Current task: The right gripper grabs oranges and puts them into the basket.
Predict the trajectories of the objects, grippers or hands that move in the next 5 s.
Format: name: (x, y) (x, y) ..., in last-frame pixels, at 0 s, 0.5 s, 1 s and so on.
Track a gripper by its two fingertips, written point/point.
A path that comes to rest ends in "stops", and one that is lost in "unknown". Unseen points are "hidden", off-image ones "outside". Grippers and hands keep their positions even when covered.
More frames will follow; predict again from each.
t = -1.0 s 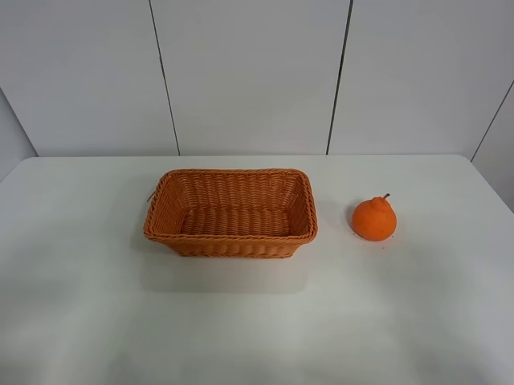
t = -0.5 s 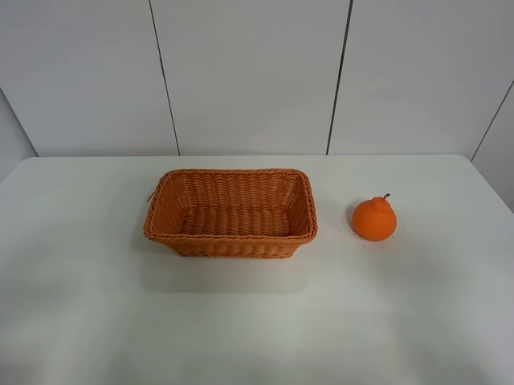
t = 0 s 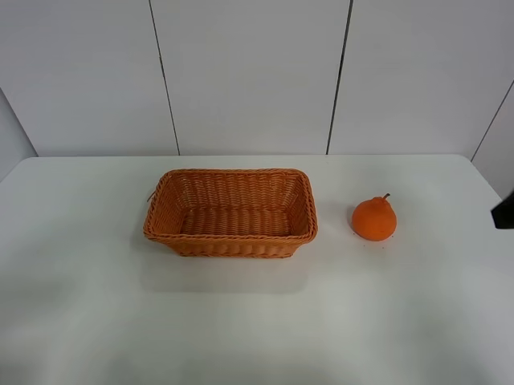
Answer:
orange with stem: (374, 218) (374, 218) (374, 218) (374, 218) (382, 202) (400, 162) (349, 138) (248, 181) (231, 207) (227, 211) (228, 211)
black right gripper: (497, 228)/(512, 226) (413, 194)/(460, 189) (385, 201)/(429, 193) (370, 217)/(403, 207) (369, 210)/(394, 199) (390, 169)/(412, 155) (341, 144)/(361, 130) (240, 186)/(257, 172) (217, 210)/(243, 194) (232, 176)/(275, 159) (296, 138)/(342, 127)

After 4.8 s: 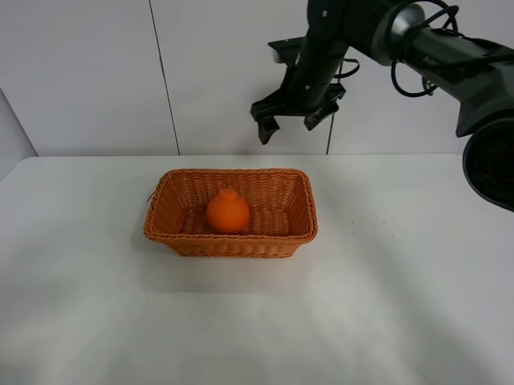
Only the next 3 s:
black right gripper: (264, 144)/(309, 130) (344, 129)/(391, 123) (381, 150)/(433, 145) (413, 203)/(467, 198) (470, 296)/(512, 294) outside outside

